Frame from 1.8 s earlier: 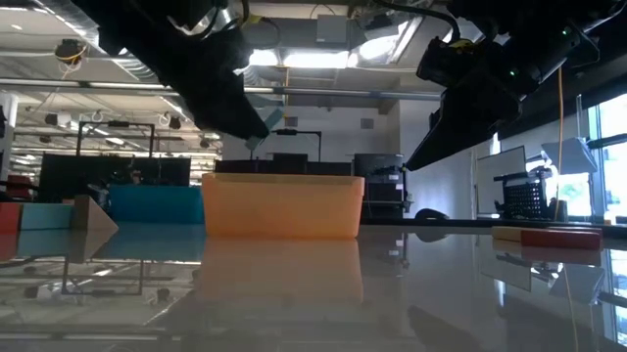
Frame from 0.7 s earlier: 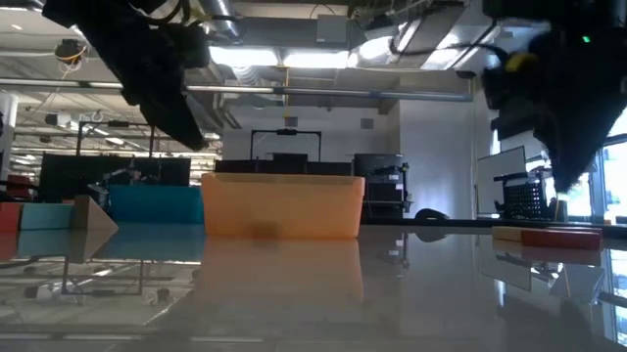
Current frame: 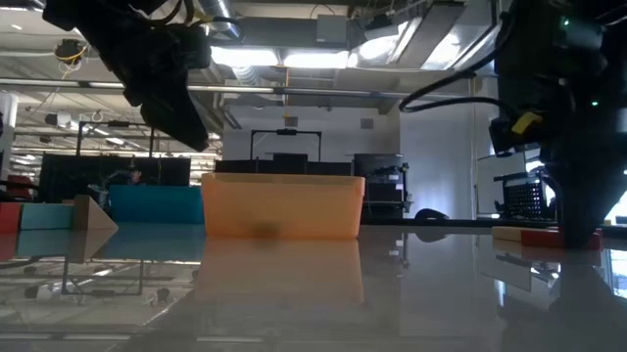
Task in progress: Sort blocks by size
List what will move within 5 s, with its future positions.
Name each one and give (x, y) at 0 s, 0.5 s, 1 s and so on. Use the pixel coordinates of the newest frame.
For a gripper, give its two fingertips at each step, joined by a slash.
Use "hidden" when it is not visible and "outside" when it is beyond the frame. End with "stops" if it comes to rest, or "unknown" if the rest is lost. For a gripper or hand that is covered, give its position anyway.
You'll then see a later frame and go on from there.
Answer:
teal block: (264, 230) (264, 230) (264, 230) (264, 230) (264, 230) (247, 229) stops
long red block: (560, 239) (582, 230) (459, 168) (336, 106) (308, 131) hidden hidden hidden hidden hidden hidden
plain wooden block: (521, 234) (521, 234) (521, 234) (521, 234) (521, 234) (521, 234) (521, 234) (521, 234) (521, 234) (514, 235) (460, 182)
robot's left gripper: (202, 148)/(204, 139) (207, 145)/(209, 135) (207, 145)/(209, 135) (216, 138)/(217, 129) (217, 139)/(217, 130) (217, 139)/(217, 130) (217, 138)/(218, 130) (217, 138)/(218, 130) (217, 138)/(218, 130) (218, 138)/(220, 130) (237, 120)/(238, 110)
robot's right gripper: (575, 246)/(570, 241) (604, 226)/(593, 224) (447, 121)/(441, 125) (338, 115)/(340, 117) (310, 138)/(315, 140) (368, 131)/(369, 137) (475, 168)/(482, 163) (505, 211)/(519, 203) (515, 244)/(532, 238) (519, 244)/(524, 240) (477, 190)/(479, 191)

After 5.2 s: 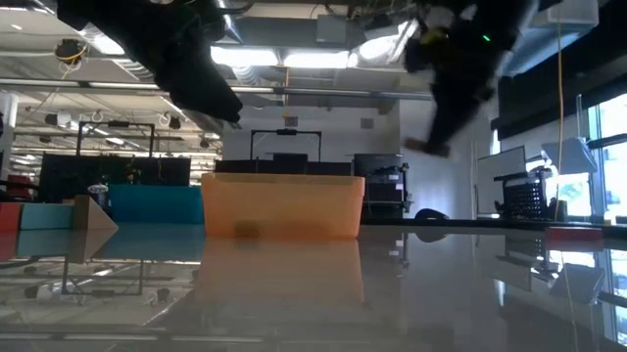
plain wooden block: (427, 148) (347, 117) (313, 148) hidden hidden hidden hidden hidden hidden hidden hidden
red block: (574, 234) (574, 234) (574, 234) (574, 234) (574, 234) (574, 234) (574, 234) (574, 234) (574, 234) (563, 229) (505, 201)
robot's right gripper: (427, 150)/(429, 152) (344, 122)/(348, 125) (311, 150)/(316, 152) (299, 147)/(304, 150) (299, 160)/(311, 162) (393, 117)/(404, 123) (494, 167)/(513, 161) (543, 213)/(568, 206) (565, 233)/(594, 227) (567, 240)/(594, 236) (551, 229)/(572, 227)

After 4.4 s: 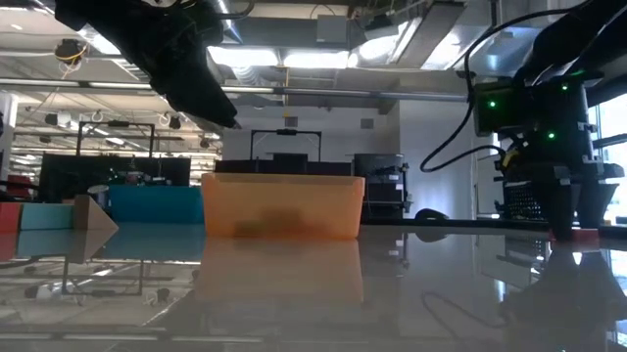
red block: (574, 235) (516, 206) (459, 178) (411, 159) (378, 154) (346, 149) (326, 146) hidden hidden hidden hidden
robot's right gripper: (566, 240)/(594, 236) (565, 237)/(588, 233) (469, 189)/(488, 201) (390, 127)/(398, 152) (346, 121)/(350, 145) (327, 134)/(331, 157) (318, 125)/(322, 155) (418, 124)/(416, 156) (587, 152)/(596, 169) outside outside

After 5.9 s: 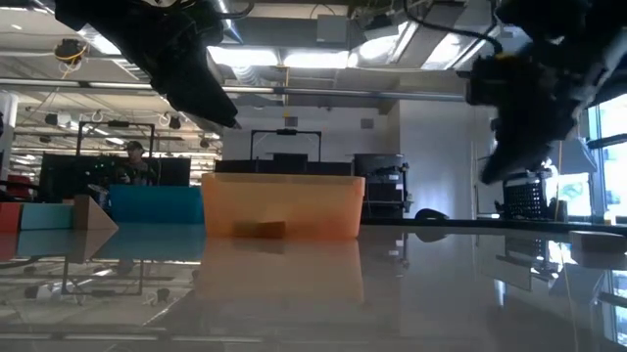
plain wooden block: (598, 242) (598, 242) (598, 242) (598, 242) (597, 242) (596, 242) (594, 242) (567, 231) (509, 207) (445, 184) (386, 161)
robot's left gripper: (233, 124)/(234, 115) (233, 124)/(233, 116) (233, 124)/(234, 115) (233, 124)/(234, 115) (232, 124)/(232, 117) (233, 124)/(233, 116) (233, 124)/(233, 116) (233, 124)/(234, 115) (233, 119)/(234, 110) (236, 109)/(235, 99) (236, 108)/(236, 98)
robot's right gripper: (482, 177)/(482, 179) (445, 104)/(436, 131) (460, 89)/(442, 125) (625, 169)/(559, 175) outside/(568, 222) outside/(584, 247) (625, 260)/(587, 250) (576, 233)/(550, 227) (505, 191)/(488, 187) (433, 184)/(426, 181) (367, 153)/(366, 152)

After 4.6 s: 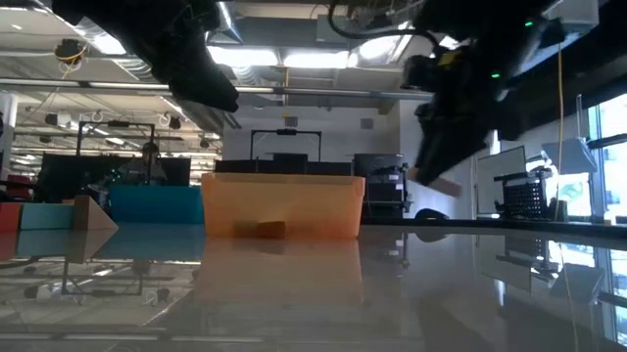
plain wooden block: (434, 182) (379, 158) (361, 144) (326, 121) (320, 161) hidden hidden hidden hidden hidden hidden
robot's left gripper: (236, 108)/(236, 98) (236, 108)/(236, 98) (236, 110)/(237, 99) (239, 119)/(241, 107) (231, 129)/(232, 119) stops
robot's right gripper: (422, 181)/(415, 177) (365, 151)/(364, 151) (347, 135)/(350, 136) (316, 108)/(315, 114) (303, 146)/(304, 150) (344, 113)/(341, 127) (555, 92)/(538, 124) outside outside outside (559, 203)/(553, 205)

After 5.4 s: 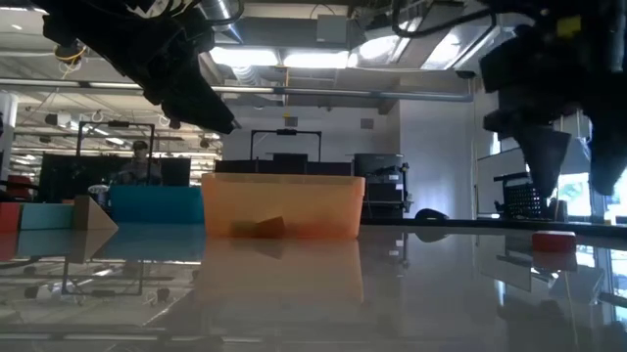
red block: (554, 242) (554, 242) (555, 242) (549, 214) (423, 148) (339, 125) hidden hidden hidden hidden hidden
robot's right gripper: (597, 190)/(544, 194) (592, 244)/(526, 230) (579, 251)/(548, 245) (565, 218)/(539, 215) (434, 158)/(426, 159) (323, 108)/(325, 113) (319, 134)/(323, 141) (481, 112)/(470, 128) (616, 138)/(600, 147) outside outside

